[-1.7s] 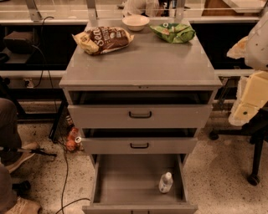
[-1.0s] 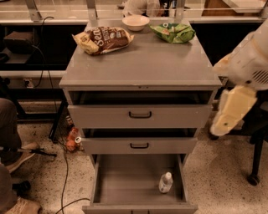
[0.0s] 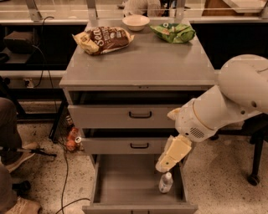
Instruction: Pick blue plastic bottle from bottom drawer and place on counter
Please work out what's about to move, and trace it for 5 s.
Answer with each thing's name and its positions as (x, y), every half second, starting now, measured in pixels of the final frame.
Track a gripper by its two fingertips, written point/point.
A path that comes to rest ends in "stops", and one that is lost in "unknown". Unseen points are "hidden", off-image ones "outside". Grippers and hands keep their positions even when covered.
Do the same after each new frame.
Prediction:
robot gripper with yellow fingers: (160, 169)/(168, 115) (162, 174)/(173, 125) (164, 178)/(177, 134) (168, 185)/(184, 146) (172, 190)/(189, 157) (173, 191)/(192, 161) (171, 190)/(192, 162) (169, 190)/(189, 164) (166, 191)/(186, 167) (165, 193)/(183, 169) (164, 195)/(181, 170)

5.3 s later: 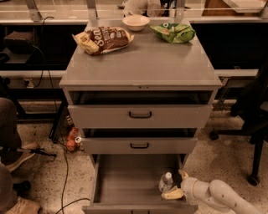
clear plastic bottle with white cap: (166, 183) (166, 183) (166, 183) (165, 184) (164, 185) (165, 183) (172, 178) (172, 178) (187, 171) (203, 163) (212, 158)
robot gripper with yellow fingers: (162, 196)/(180, 171) (161, 196)/(178, 172) (159, 196)/(176, 172) (158, 193)/(173, 172) (160, 188)/(167, 176) (162, 186)/(170, 174) (170, 181)/(179, 170) (171, 181)/(179, 169) (185, 176)/(192, 162) (201, 169)/(205, 154) (209, 165)/(214, 149)

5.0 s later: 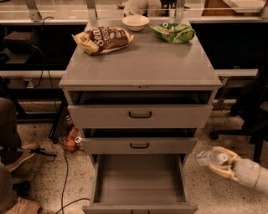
clear plastic bottle with white cap: (212, 158) (224, 150) (238, 135) (246, 126) (247, 121) (259, 98) (265, 76) (252, 64) (239, 53) (225, 44) (206, 40)
robot gripper with yellow fingers: (209, 165)/(214, 149) (221, 158)/(225, 139) (235, 144)/(239, 124) (243, 136)/(248, 113) (244, 132)/(249, 109) (253, 109)/(260, 88) (258, 88)/(266, 73) (246, 70)/(258, 70) (234, 53)/(247, 66) (219, 41)/(233, 63) (198, 40)/(213, 57)

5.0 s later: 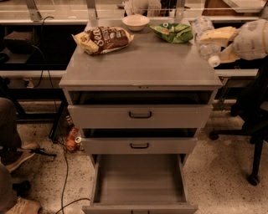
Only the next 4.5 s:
clear plastic bottle with white cap: (206, 40) (193, 42) (183, 46) (173, 51) (164, 56) (164, 58) (164, 61) (167, 64) (169, 64) (171, 63)
robot gripper with yellow fingers: (198, 40)/(213, 57) (185, 44)/(201, 57) (174, 49)/(192, 60) (165, 56)/(184, 64) (155, 62)/(176, 68) (155, 65)/(177, 70) (155, 67)/(178, 71) (148, 61)/(189, 71) (152, 53)/(196, 67) (156, 46)/(203, 62)

